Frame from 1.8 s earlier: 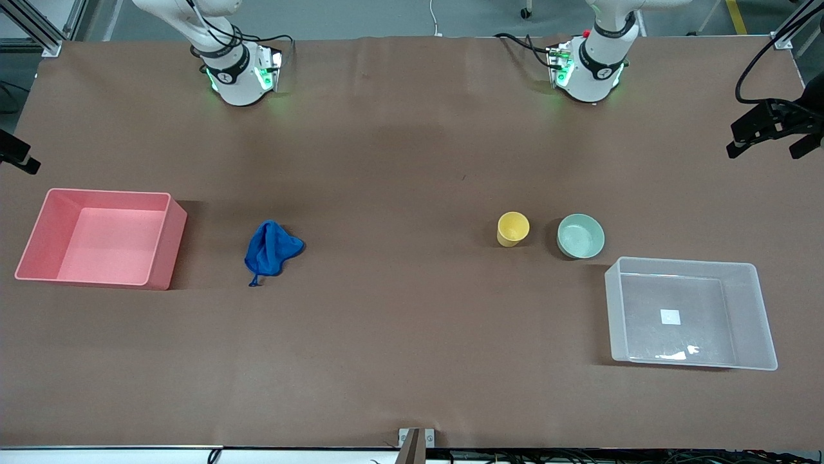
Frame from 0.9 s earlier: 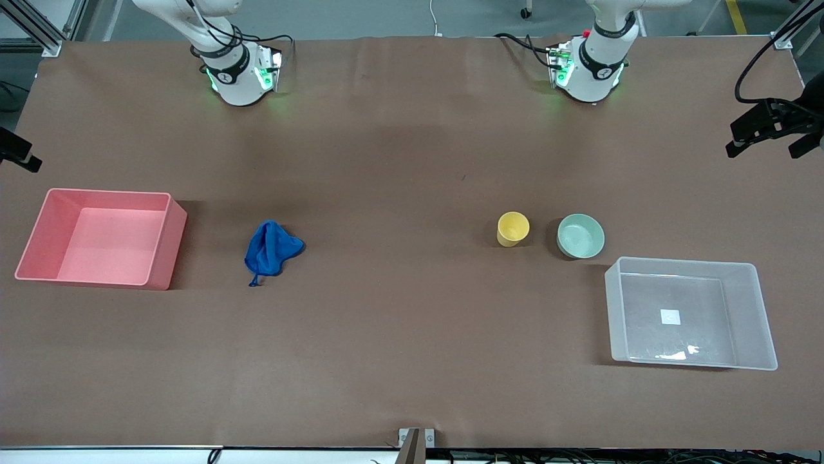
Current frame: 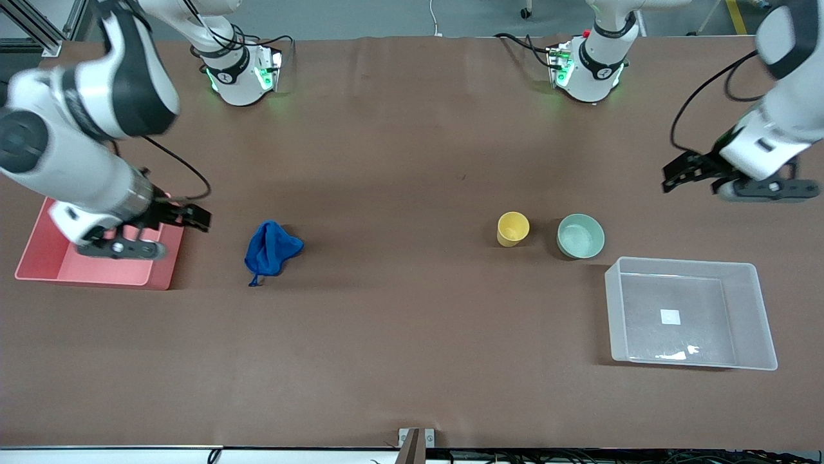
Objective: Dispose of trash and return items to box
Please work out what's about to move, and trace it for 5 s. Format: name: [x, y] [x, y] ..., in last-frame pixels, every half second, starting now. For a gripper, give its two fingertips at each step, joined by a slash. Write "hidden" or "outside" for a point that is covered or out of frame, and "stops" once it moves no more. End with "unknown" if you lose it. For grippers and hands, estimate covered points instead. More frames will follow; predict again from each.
blue crumpled cloth: [273, 250] [273, 250] [273, 250] [271, 248] [235, 242] [160, 235] [118, 233] [126, 237] [134, 240] stops
mint green bowl: [581, 236] [581, 236] [581, 236] [581, 235] [594, 231] [635, 246] [673, 283] [684, 310] [672, 311] stops
robot's left gripper: [667, 188]/[712, 190] [611, 215]/[648, 215] [587, 233]/[619, 233] [586, 236]/[603, 236] [602, 240]/[604, 240] [661, 237]/[663, 236] [699, 299]/[701, 299] [699, 311]/[701, 311] [687, 313]/[689, 313] [683, 320]/[707, 320] [700, 300]/[746, 305]
robot's right gripper: [159, 225]/[203, 227] [215, 242]/[250, 246] [244, 246]/[275, 250] [260, 244]/[274, 246] [245, 239]/[248, 239] [142, 232]/[145, 232] [98, 231]/[101, 231] [114, 232]/[120, 232] [94, 233]/[125, 229] [72, 200]/[119, 203] outside/[41, 162]

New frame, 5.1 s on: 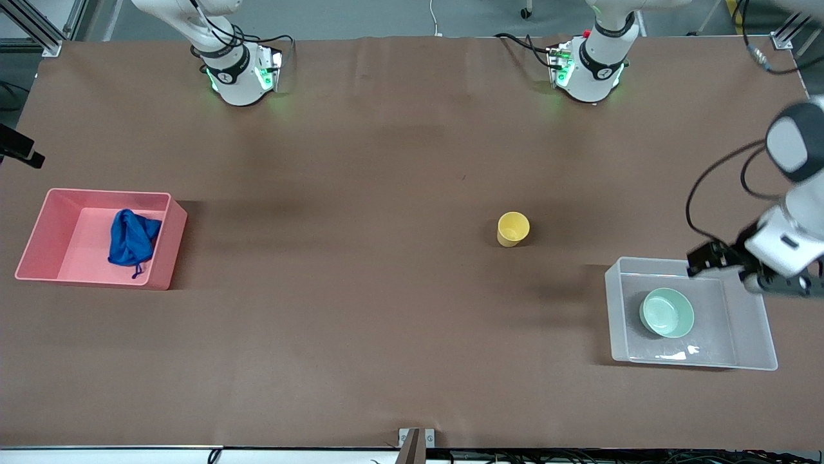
yellow cup: [512, 229] [512, 229] [512, 229] [512, 229] [512, 229] [512, 229] [513, 234] [557, 250] [643, 268] [679, 289] [680, 302]
robot's left gripper: [691, 274]/[739, 278] [698, 189]/[750, 190] [631, 182]/[680, 185] [546, 207]/[587, 214] [520, 231]/[553, 237] [513, 235]/[534, 239] [522, 238]/[524, 238] [564, 253]/[566, 253] [655, 275]/[657, 275] [694, 300]/[696, 300] [691, 307]/[693, 307]

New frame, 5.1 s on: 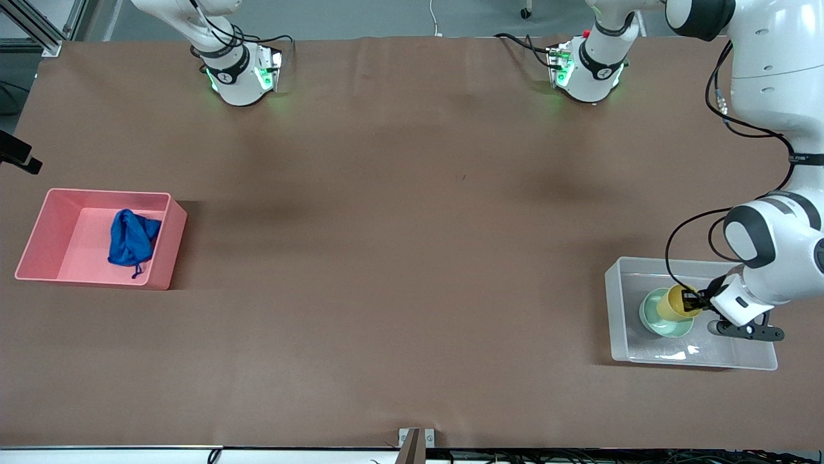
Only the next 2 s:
robot's left gripper: [687, 309]/[688, 309] [682, 314]/[690, 315] [716, 313]/[756, 318] [730, 212]/[785, 215] [736, 149]/[796, 153]

